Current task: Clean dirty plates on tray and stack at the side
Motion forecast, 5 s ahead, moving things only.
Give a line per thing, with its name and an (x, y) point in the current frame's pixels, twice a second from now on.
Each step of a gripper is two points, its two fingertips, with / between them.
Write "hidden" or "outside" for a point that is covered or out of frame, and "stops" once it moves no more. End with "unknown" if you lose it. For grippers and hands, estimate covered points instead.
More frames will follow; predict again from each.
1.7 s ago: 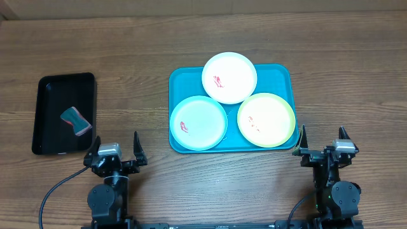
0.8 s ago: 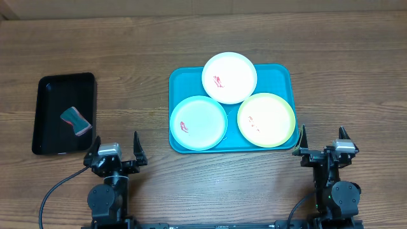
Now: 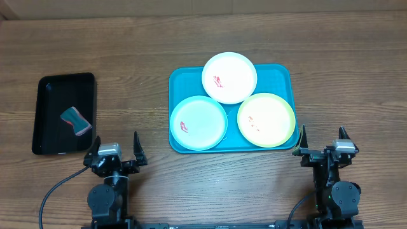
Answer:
robot's left gripper: (101, 137)/(135, 133) (101, 137)/(135, 133) (101, 137)/(135, 133) (101, 137)/(135, 133) (101, 137)/(135, 133) (101, 137)/(135, 133) (115, 125)/(146, 130) (76, 112)/(114, 105) (52, 102)/(88, 82) (36, 107)/(64, 84) (47, 127)/(68, 104)

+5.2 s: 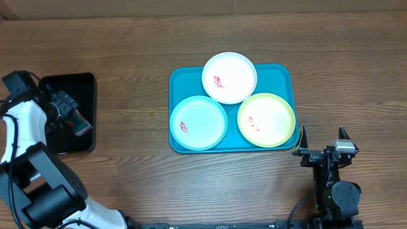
green and pink sponge: (76, 121) (75, 122) (75, 123) (74, 126) (74, 129) (72, 128) (72, 128) (71, 131) stops
robot's left gripper: (54, 129)/(74, 107) (65, 134)/(82, 114) (71, 124)/(76, 118) (72, 132)/(81, 122) (68, 138)/(87, 116) (61, 134)/(77, 117) (60, 125)/(66, 121) (69, 130)/(70, 129) (72, 137)/(79, 132) (60, 137)/(83, 118) (60, 137)/(82, 119)

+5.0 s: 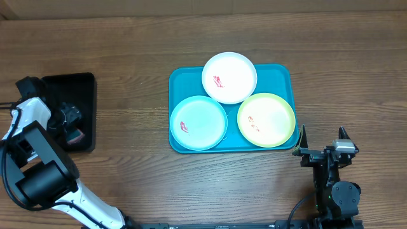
green and pink sponge: (72, 133) (74, 135) (74, 135) (53, 117) (63, 117) (60, 110) (80, 100) (125, 94) (180, 110) (196, 118) (199, 118)
robot's left gripper: (60, 137)/(82, 119) (71, 140)/(82, 132) (67, 134)/(79, 125) (49, 112)/(49, 112) (61, 104)/(61, 104) (45, 87)/(45, 87) (57, 104)/(57, 104) (94, 76)/(94, 76) (190, 105)/(190, 105) (196, 106)/(197, 106) (200, 111)/(200, 111)
robot's right gripper: (303, 126)/(340, 128) (303, 126)/(340, 128) (303, 126)/(340, 128) (303, 126)/(340, 128) (303, 126)/(340, 128) (303, 126)/(340, 128) (303, 126)/(340, 128) (303, 126)/(340, 128) (303, 126)/(340, 128) (300, 126)/(337, 126) (285, 136)/(324, 116)

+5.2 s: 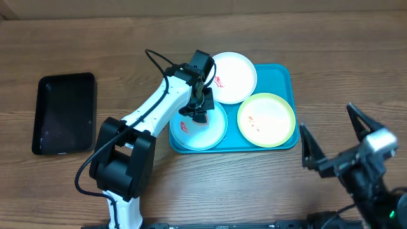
green and pink sponge: (200, 118) (200, 118) (200, 118) (200, 118) (201, 120) (202, 122) (203, 124) (196, 125) (188, 126) (180, 127) (198, 125)
robot's left gripper: (201, 110)/(201, 110) (201, 110)/(201, 110) (201, 110)/(202, 110) (201, 111)/(201, 111) (201, 111)/(201, 111) (201, 111)/(201, 111) (200, 115)/(207, 113) (199, 119)/(209, 117) (198, 124)/(198, 124) (174, 120)/(174, 120) (203, 120)/(203, 120)
robot's right gripper: (296, 120)/(340, 101) (262, 93)/(289, 88) (249, 78)/(261, 80) (235, 93)/(247, 96) (226, 103)/(237, 103) (224, 114)/(234, 113) (226, 115)/(230, 115) stops

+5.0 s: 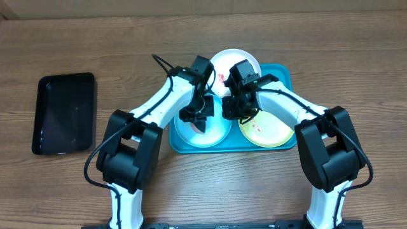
green and pink sponge: (198, 125) (187, 124) (162, 108) (129, 95) (91, 106) (92, 105) (93, 105) (94, 104) (97, 102) stops
light blue plate: (203, 120) (199, 121) (196, 115) (197, 107) hidden (211, 79) (242, 74) (272, 69) (307, 69) (312, 73) (317, 78)
robot's left gripper: (203, 120)/(203, 120) (176, 119)/(176, 119) (168, 96)/(168, 96) (117, 90)/(117, 90) (85, 99)/(85, 99) (87, 99)/(87, 99) (87, 98)/(87, 98) (89, 98)/(89, 97) (91, 96)/(91, 96) stops
robot's right gripper: (226, 115)/(230, 115) (226, 115)/(230, 114) (227, 117)/(228, 117) (228, 96)/(228, 96) (227, 77)/(227, 77) (221, 71)/(221, 71) (233, 71)/(233, 71) (302, 78)/(302, 78) (351, 86)/(351, 86) (356, 88)/(359, 90) (311, 66)/(326, 73)

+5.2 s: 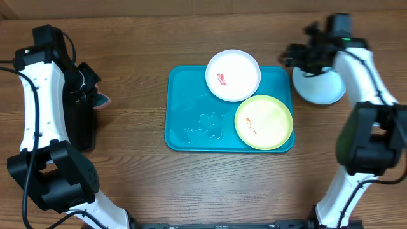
green and pink sponge: (100, 101) (100, 100) (100, 100) (101, 99) (108, 97) (138, 95) (162, 95) (176, 95) (189, 96) (198, 98) (202, 100)
white plate: (233, 75) (233, 75) (224, 80) (212, 89) (207, 93) (202, 95) (200, 97) stops
robot's left gripper: (95, 94)/(96, 94) (95, 94)/(96, 94) (95, 93)/(95, 93) (95, 93)/(95, 93) (100, 92)/(101, 92) (135, 87)/(135, 86) (168, 90)/(168, 90) (178, 90)/(178, 90) (187, 86)/(187, 86) (200, 91)/(200, 91) (196, 93)/(197, 93)
robot's right gripper: (277, 61)/(296, 64) (253, 71)/(269, 69) (250, 76)/(255, 75) (226, 85)/(237, 82) (230, 85)/(234, 83) (230, 96)/(230, 96) (228, 101)/(229, 101) stops

